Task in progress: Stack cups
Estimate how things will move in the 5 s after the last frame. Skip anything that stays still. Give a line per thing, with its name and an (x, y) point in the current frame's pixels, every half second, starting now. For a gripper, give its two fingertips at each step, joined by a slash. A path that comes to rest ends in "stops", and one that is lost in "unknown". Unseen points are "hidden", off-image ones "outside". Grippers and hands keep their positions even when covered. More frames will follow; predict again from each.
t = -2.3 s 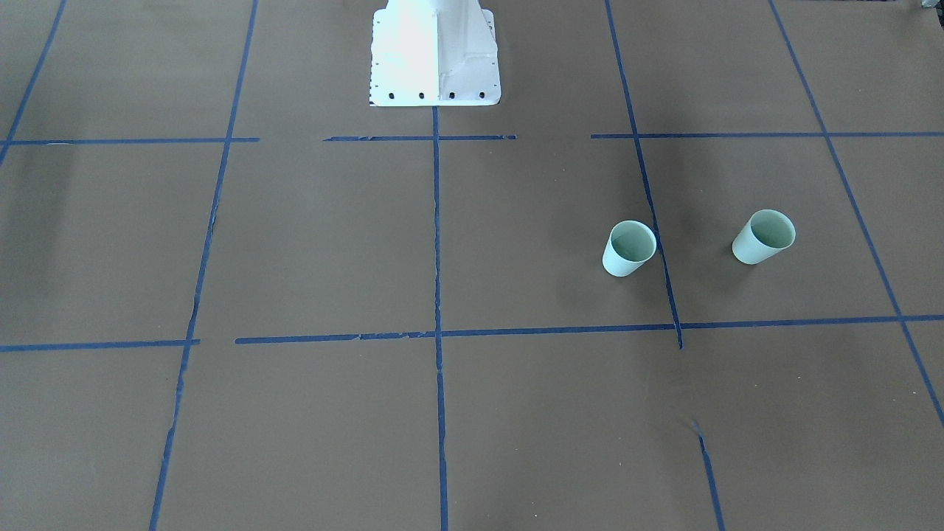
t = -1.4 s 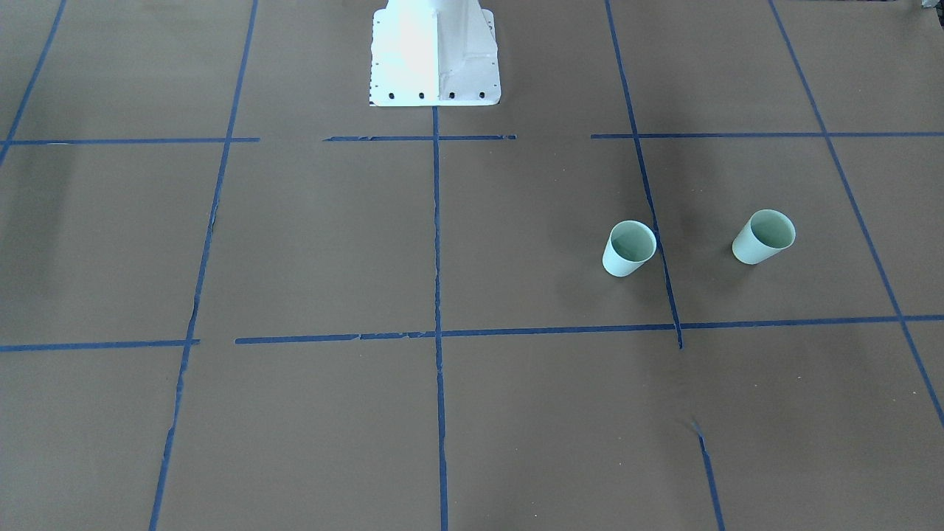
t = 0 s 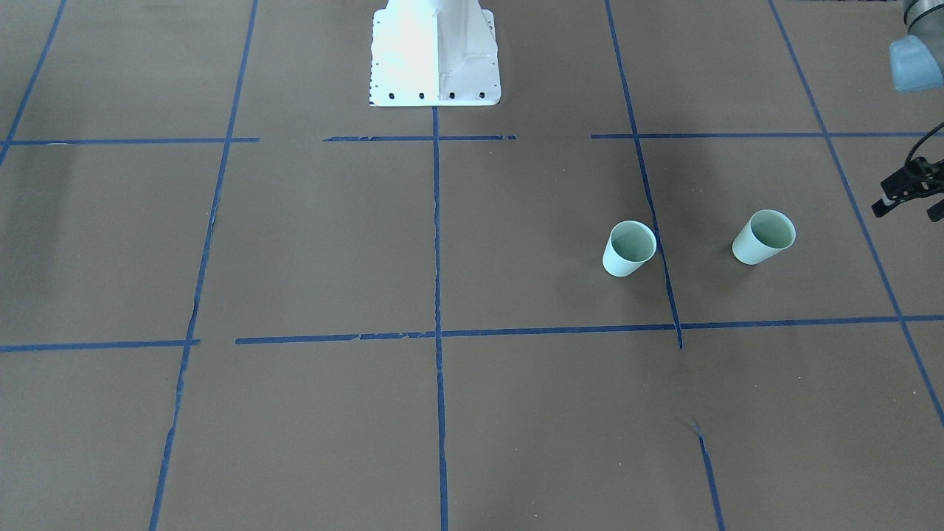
mint green cup: (763, 237) (763, 237) (763, 237) (763, 237) (764, 237) (763, 237) (728, 232) (687, 229) (649, 226) stops
robot's left gripper: (929, 218)/(877, 213) (857, 226)/(809, 226) (828, 225)/(781, 226) (814, 229)/(775, 230) (802, 235)/(770, 236) (780, 236)/(779, 236) (782, 214)/(780, 214) (733, 216)/(732, 216) (666, 223)/(665, 224) stops

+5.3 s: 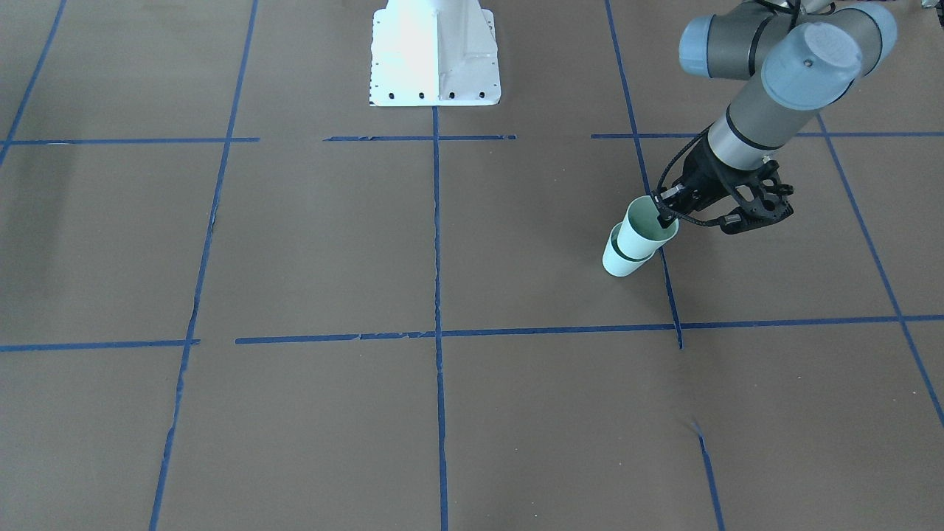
mint green cup: (646, 227) (638, 236) (631, 243) stops
robot's left gripper: (663, 223)/(661, 224) (667, 222)/(656, 225) (700, 215)/(662, 220) (846, 216)/(796, 212) outside outside outside outside stops

